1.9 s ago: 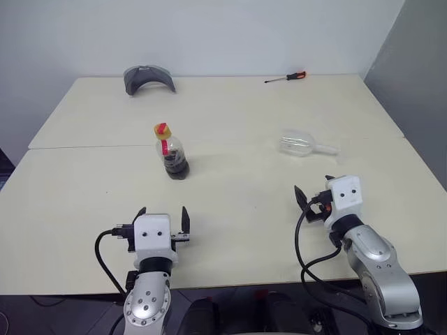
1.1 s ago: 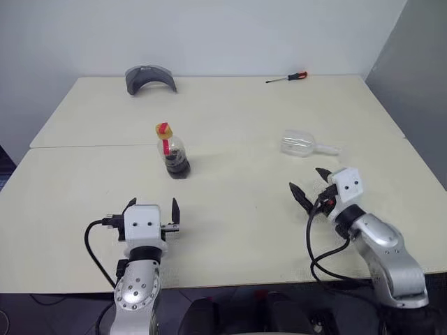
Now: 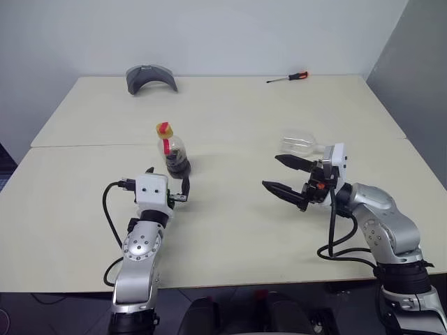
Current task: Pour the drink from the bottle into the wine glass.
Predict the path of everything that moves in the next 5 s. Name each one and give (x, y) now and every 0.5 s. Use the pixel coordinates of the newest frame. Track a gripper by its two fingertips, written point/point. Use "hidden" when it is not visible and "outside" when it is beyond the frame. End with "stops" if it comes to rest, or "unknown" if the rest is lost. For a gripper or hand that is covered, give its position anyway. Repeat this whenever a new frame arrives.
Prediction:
plastic bottle of dark drink: (173, 154) (173, 154) (173, 154) (173, 154) (178, 152) (190, 150) (205, 147) (212, 149) (219, 151) stops
yellow bottle cap with red tape: (163, 131) (163, 131) (163, 131) (163, 131) (170, 129) (182, 128) (198, 118) (206, 120) (215, 122) stops
left gripper: (153, 167)/(186, 173) (156, 158)/(189, 164) (161, 147)/(193, 151) (165, 141)/(196, 144) (167, 140)/(190, 140) (181, 137)/(203, 142) (205, 136)/(221, 143) (213, 138)/(229, 146) (222, 140)/(237, 148) stops
right gripper: (262, 182)/(275, 157) (260, 180)/(272, 155) (259, 177)/(271, 151) (258, 174)/(271, 148) (258, 172)/(272, 147) (243, 158)/(259, 132) (219, 139)/(236, 113) (213, 130)/(232, 107) (208, 120)/(227, 100) (204, 123)/(223, 103) (205, 125)/(223, 109)

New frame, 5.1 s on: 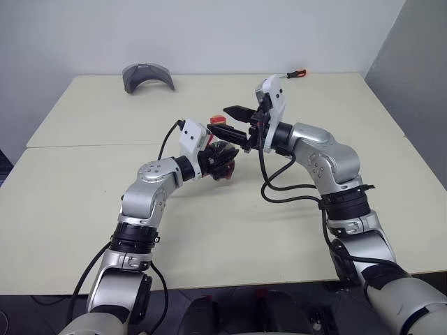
plastic bottle of dark drink: (221, 152) (217, 155) (214, 169) (212, 177) (207, 157) (210, 153) stops
yellow bottle cap with red tape: (218, 123) (214, 124) (205, 131) (205, 142) (200, 124) (204, 119) stops
left gripper: (224, 141)/(239, 150) (221, 144)/(235, 152) (227, 156)/(240, 170) (224, 165)/(235, 179) (217, 147)/(228, 158) (219, 142)/(231, 154) stops
right gripper: (206, 126)/(223, 110) (205, 126)/(214, 117) (200, 137)/(199, 122) (206, 135)/(210, 104) (193, 123)/(208, 96) (186, 120)/(204, 94) (201, 122)/(214, 94) (230, 124)/(243, 100) (204, 131)/(213, 103) (197, 121)/(210, 94) (212, 124)/(224, 98)

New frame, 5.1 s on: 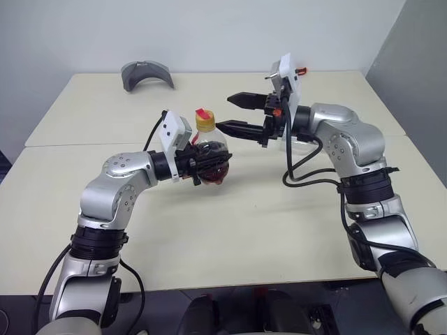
plastic bottle of dark drink: (210, 153) (212, 153) (212, 152) (212, 157) (215, 167) (217, 177) (215, 189) (214, 195) (220, 189) (217, 186) (199, 176)
yellow bottle cap with red tape: (205, 118) (207, 118) (207, 117) (208, 121) (209, 131) (223, 139) (254, 148) (284, 160) (305, 179) (311, 188) (311, 189)
left gripper: (221, 143)/(233, 154) (222, 144)/(234, 155) (222, 143)/(234, 155) (224, 148)/(236, 160) (229, 157)/(240, 172) (232, 167)/(242, 182) (229, 178)/(239, 194) (229, 185)/(238, 201) (234, 179)/(244, 195) (229, 176)/(241, 190) (207, 165)/(221, 176)
right gripper: (215, 124)/(227, 99) (207, 135)/(215, 107) (198, 124)/(205, 106) (198, 124)/(201, 112) (202, 136)/(199, 121) (215, 144)/(213, 129) (245, 153)/(247, 141) (275, 163)/(280, 154) (297, 178)/(306, 174) (297, 177)/(313, 171) (273, 165)/(293, 150)

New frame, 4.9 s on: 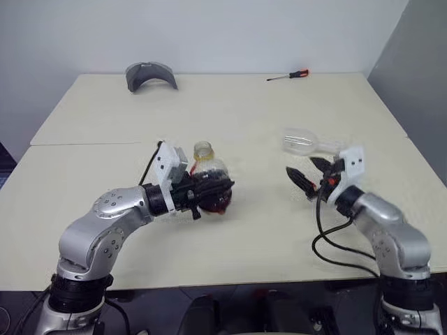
plastic bottle of dark drink: (211, 181) (150, 155) (121, 142) (136, 150) stops
left gripper: (221, 171)/(235, 183) (147, 143)/(166, 149) (113, 132)/(134, 133) (126, 139)/(147, 141) (126, 146)/(157, 149) (127, 167)/(160, 171) (186, 184)/(213, 201) (222, 183)/(238, 208) (220, 179)/(237, 203) (220, 176)/(237, 201) (219, 173)/(236, 198)
right gripper: (286, 167)/(309, 157) (217, 153)/(229, 124) (197, 158)/(213, 130) (198, 154)/(216, 127) (197, 152)/(217, 126) (207, 153)/(227, 129) (258, 179)/(274, 155) (297, 162)/(315, 137) (312, 156)/(328, 129) (316, 156)/(329, 128) (320, 157)/(332, 130)

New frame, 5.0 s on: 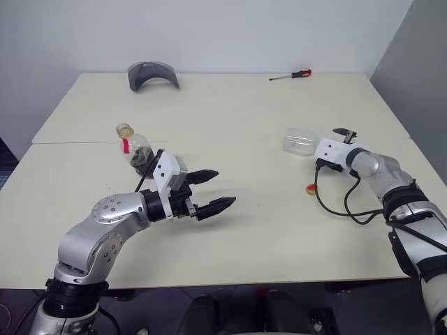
plastic bottle of dark drink: (139, 151) (135, 153) (123, 159) (141, 152) (144, 156) (144, 156) (141, 156) (139, 156) stops
yellow bottle cap with red tape: (312, 189) (309, 188) (300, 186) (312, 191) (312, 191) (312, 191) (312, 191) (312, 191) (312, 191) hidden hidden
clear wine glass: (315, 144) (304, 140) (259, 123) (196, 112) (211, 142) (231, 144) stops
left gripper: (219, 173)/(236, 198) (217, 180)/(234, 206) (206, 206)/(224, 232) (160, 217)/(192, 227) (156, 200)/(190, 210) (162, 192)/(196, 203) (161, 188)/(196, 199) (159, 184)/(193, 195) (137, 184)/(172, 190) (102, 179)/(139, 177) (115, 170)/(149, 171)
right gripper: (320, 157)/(332, 131) (314, 148)/(318, 139) (265, 137)/(271, 133) (199, 136)/(208, 132) (214, 160)/(222, 156) (228, 161)/(237, 157) (226, 164)/(239, 157) (224, 170)/(242, 158) (239, 183)/(254, 164) (254, 203)/(261, 175) (247, 198)/(256, 169)

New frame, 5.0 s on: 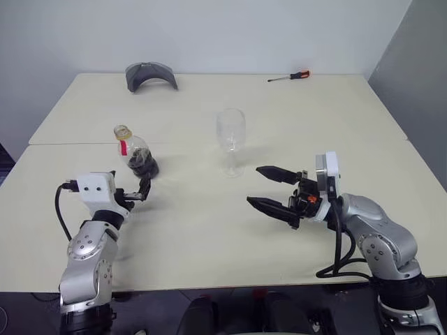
plastic bottle of dark drink: (137, 154) (137, 154) (138, 152) (141, 150) (147, 122) (182, 90) (186, 93) (190, 91) (191, 92) (190, 90) (191, 87)
left gripper: (115, 171)/(149, 172) (119, 160)/(152, 161) (124, 150)/(154, 152) (132, 143)/(154, 147) (139, 115)/(159, 120) (178, 89)/(198, 99) (184, 86)/(200, 102) (187, 81)/(197, 101) (189, 80)/(195, 101) (189, 77)/(192, 99) (192, 75)/(190, 96)
right gripper: (247, 198)/(256, 169) (247, 191)/(257, 163) (246, 189)/(257, 161) (244, 188)/(256, 159) (243, 162)/(258, 136) (237, 127)/(258, 107) (232, 120)/(254, 99) (228, 122)/(249, 100) stops

